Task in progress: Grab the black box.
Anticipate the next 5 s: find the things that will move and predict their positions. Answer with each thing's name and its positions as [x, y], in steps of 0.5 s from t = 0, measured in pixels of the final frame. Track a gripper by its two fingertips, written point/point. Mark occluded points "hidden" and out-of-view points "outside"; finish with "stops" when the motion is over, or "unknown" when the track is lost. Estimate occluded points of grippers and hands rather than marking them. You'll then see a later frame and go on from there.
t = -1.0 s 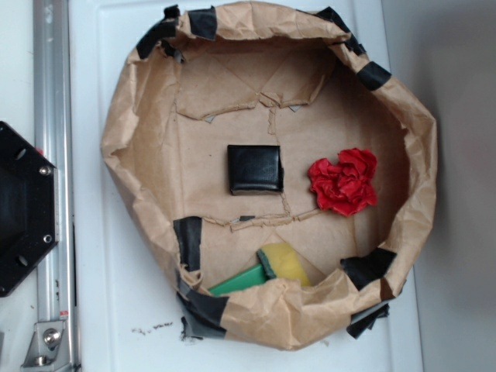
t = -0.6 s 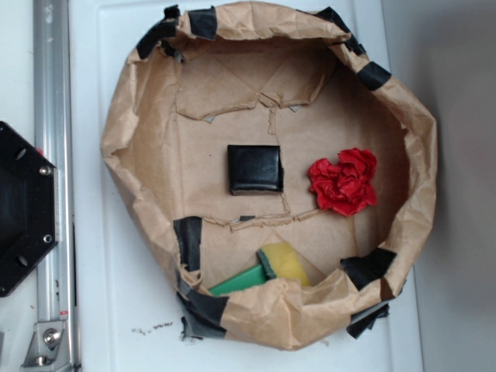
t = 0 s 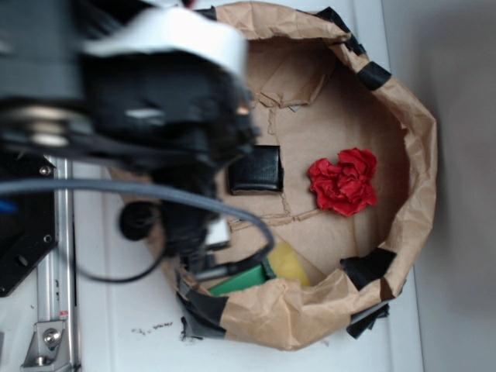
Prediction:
black box: [255, 170] [255, 170] [255, 170] [256, 176] [262, 201] [270, 177] [271, 173] [271, 173] hidden hidden hidden
black robot gripper: [208, 252]/[217, 109] [248, 218]/[250, 114] [248, 213]/[250, 111] [251, 220]/[254, 127] [257, 243]/[261, 151] [253, 217]/[257, 118] [204, 150]/[203, 43] [235, 188]/[278, 94] [247, 202]/[296, 115] [254, 210]/[299, 129] [258, 215]/[301, 137]

